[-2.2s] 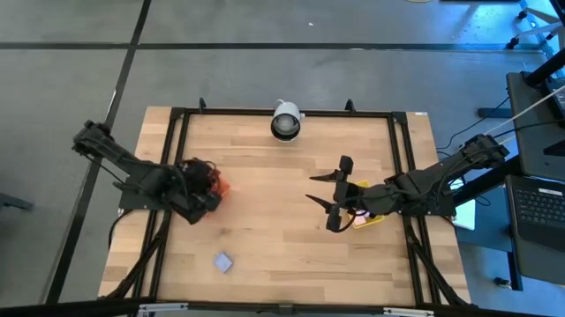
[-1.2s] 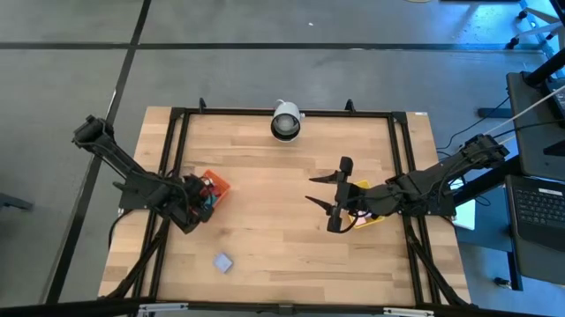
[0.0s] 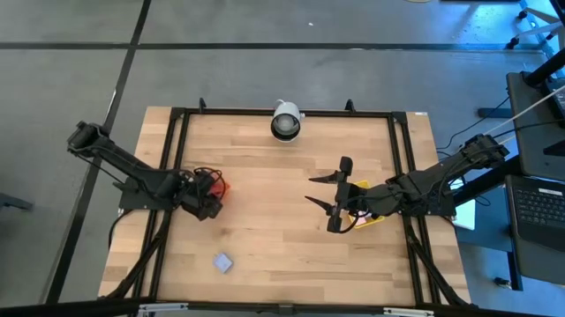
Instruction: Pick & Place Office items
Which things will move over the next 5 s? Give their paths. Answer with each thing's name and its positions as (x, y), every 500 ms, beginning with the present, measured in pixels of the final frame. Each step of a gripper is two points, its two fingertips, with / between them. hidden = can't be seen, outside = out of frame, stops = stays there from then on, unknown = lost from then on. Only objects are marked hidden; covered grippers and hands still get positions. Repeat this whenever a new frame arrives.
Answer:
lavender USB charger: (222, 262) (222, 262) (222, 262) (222, 262) hidden hidden hidden hidden (248, 231) (250, 216) (249, 214)
robot's left gripper: (210, 190)/(218, 197) (224, 232)/(224, 242) (214, 241)/(208, 251) (225, 249)/(215, 263) (227, 256)/(217, 270) (226, 255)/(218, 267) (226, 256)/(220, 267) (239, 253)/(233, 264) (252, 222)/(243, 234) (255, 220)/(245, 229) (254, 216)/(243, 223)
robot's right gripper: (305, 196)/(309, 180) (305, 196)/(309, 180) (304, 193)/(308, 177) (304, 192)/(308, 177) (305, 196)/(308, 181) (304, 200)/(307, 184) (304, 201)/(307, 185) (304, 202)/(307, 186) (301, 193)/(306, 177) (290, 212)/(292, 194) (264, 220)/(264, 199)

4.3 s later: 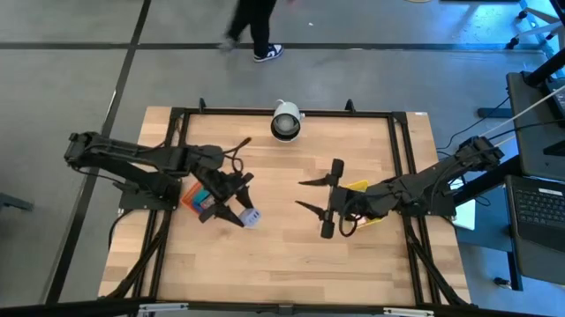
lavender USB charger: (250, 217) (249, 215) (249, 213) (248, 213) (248, 215) (247, 215) (245, 216) (244, 216) (245, 211) (249, 200) (267, 173)
robot's left gripper: (254, 215)/(244, 225) (256, 217)/(245, 224) (252, 214)/(241, 220) (253, 214)/(241, 220) (252, 215)/(240, 221) (252, 215)/(239, 221) (250, 217)/(238, 222) (250, 217)/(237, 222) (250, 211)/(237, 217) (251, 198)/(235, 203) (257, 175)/(247, 188)
robot's right gripper: (296, 202)/(299, 185) (272, 215)/(273, 194) (261, 222)/(260, 201) (252, 225)/(251, 204) (250, 225)/(249, 205) (247, 220)/(246, 205) (245, 220)/(244, 211) (244, 221)/(243, 211) (244, 218)/(242, 208) (247, 212)/(246, 201) (266, 177)/(268, 167)

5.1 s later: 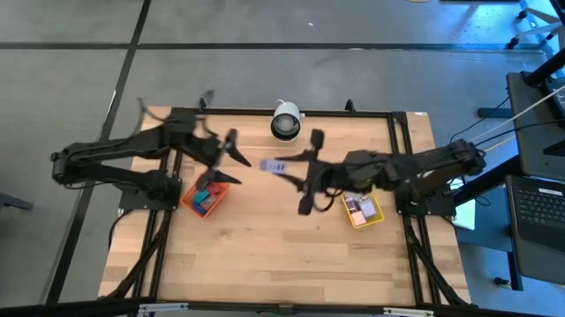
lavender USB charger: (273, 166) (318, 124) (338, 130) (351, 149) (357, 163) (360, 177) (362, 188) (360, 188) stops
robot's left gripper: (251, 168)/(243, 182) (208, 153)/(202, 171) (206, 148)/(203, 165) (219, 158)/(217, 173) (222, 159)/(222, 172) (221, 159)/(219, 173) (221, 160)/(220, 174) (222, 161)/(220, 175) (223, 163)/(221, 177) stops
robot's right gripper: (272, 169)/(274, 159) (313, 126)/(317, 117) (362, 121)/(366, 113) (354, 152)/(357, 146) (356, 172)/(358, 166) (360, 187)/(363, 183) (362, 194)/(366, 191) (359, 193)/(363, 190) (356, 195)/(360, 191) (355, 201)/(361, 198) (351, 204)/(360, 197)

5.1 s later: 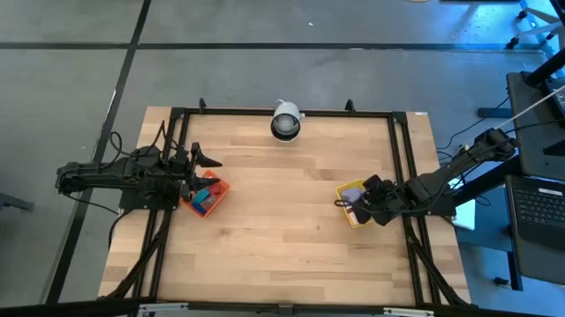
robot's left gripper: (223, 167)/(221, 180) (223, 169)/(220, 183) (224, 167)/(222, 180) (214, 153)/(214, 167) (209, 149)/(210, 164) (218, 155)/(220, 169) (220, 158)/(221, 172) (219, 152)/(222, 164) (221, 149)/(225, 160) (224, 156)/(227, 166) (223, 154)/(226, 162)
robot's right gripper: (352, 204)/(361, 197) (356, 197)/(366, 190) (353, 184)/(363, 176) (361, 164)/(363, 159) (379, 165)/(380, 162) (376, 176)/(376, 175) (373, 182)/(373, 182) (371, 170)/(371, 170) (361, 166)/(361, 166) (359, 177)/(359, 177) (359, 156)/(359, 155)

